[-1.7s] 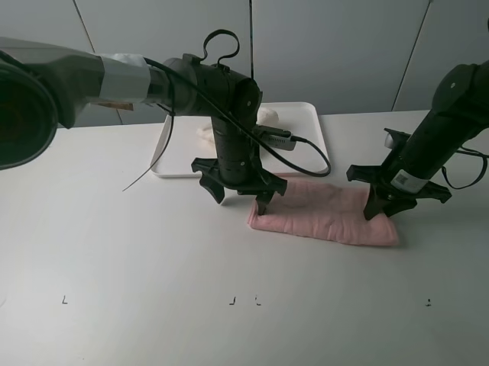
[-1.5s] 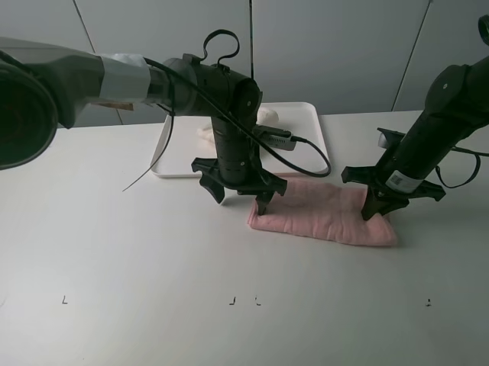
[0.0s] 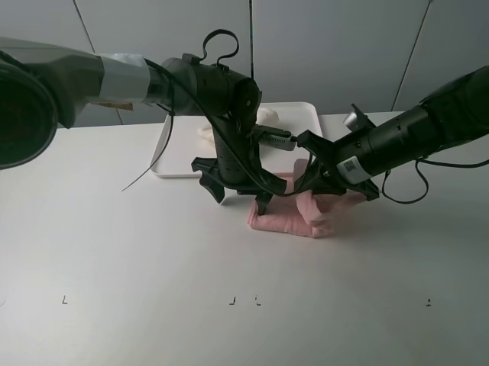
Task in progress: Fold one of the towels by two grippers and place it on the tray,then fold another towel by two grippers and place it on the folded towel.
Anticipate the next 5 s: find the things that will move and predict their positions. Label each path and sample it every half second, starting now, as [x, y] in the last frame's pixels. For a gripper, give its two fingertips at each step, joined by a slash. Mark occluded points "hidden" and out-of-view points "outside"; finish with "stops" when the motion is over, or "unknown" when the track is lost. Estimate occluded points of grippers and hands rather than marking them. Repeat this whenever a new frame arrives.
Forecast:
pink towel: [305, 205] [301, 205] [300, 206] [293, 207] [287, 208] [282, 207] [280, 206] [279, 205] [278, 204] [276, 204] [273, 205]
left gripper: [219, 203]/[261, 214] [219, 193]/[261, 203] [222, 153]/[265, 156] [230, 124]/[272, 123] [234, 122]/[276, 119] [234, 122]/[276, 120] [228, 120]/[268, 117] [219, 117]/[259, 114] [213, 115]/[253, 111] stops
right gripper: [295, 190]/[301, 192] [286, 188]/[293, 191] [285, 191]/[292, 193] [275, 191]/[281, 194] [265, 189]/[272, 192] [235, 175]/[261, 189] [249, 192]/[286, 201] [284, 223]/[326, 219] [305, 241]/[347, 230] [290, 200]/[312, 195] [270, 190]/[297, 192]

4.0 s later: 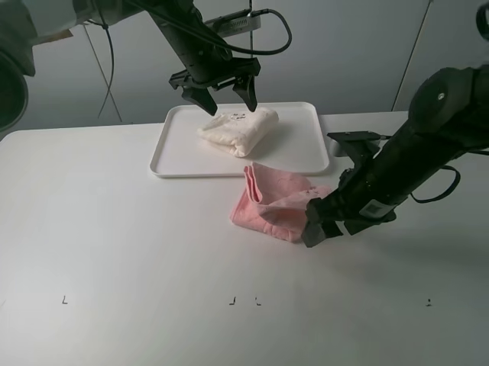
pink towel: [278, 204] [276, 204] [273, 205] [271, 207] [271, 207] [271, 207] [271, 207] [270, 203] [262, 182] [254, 160] [238, 131]
left gripper: [213, 115]/[253, 111] [214, 115]/[254, 111] [215, 115]/[254, 111] [215, 115]/[254, 112] [214, 114]/[254, 112] [214, 114]/[254, 112] [214, 114]/[254, 112] [208, 112]/[248, 111] [179, 104]/[221, 105] [149, 96]/[193, 98] [135, 100]/[170, 103]
right gripper: [306, 245]/[350, 233] [291, 203]/[315, 198] [271, 189]/[297, 191] [264, 194]/[299, 202] [269, 194]/[306, 205] [273, 200]/[309, 211] [278, 210]/[309, 220] [283, 209]/[303, 214] [275, 185]/[292, 189] [268, 160]/[280, 163] [250, 128]/[261, 131]

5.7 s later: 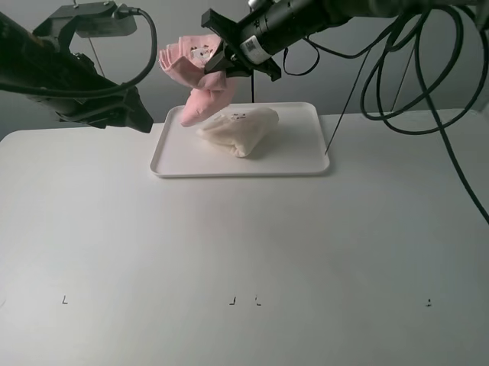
pink towel: [200, 75] [230, 119] stops
left gripper: [145, 130]/[150, 133] [143, 133]/[148, 136] [143, 134]/[148, 136] [62, 86]/[66, 89] outside outside outside outside outside outside outside
right gripper: [206, 70]/[216, 75] [233, 116]/[245, 118] [223, 104]/[264, 111] [256, 42]/[311, 38] [359, 110]/[379, 118] outside outside outside outside outside outside

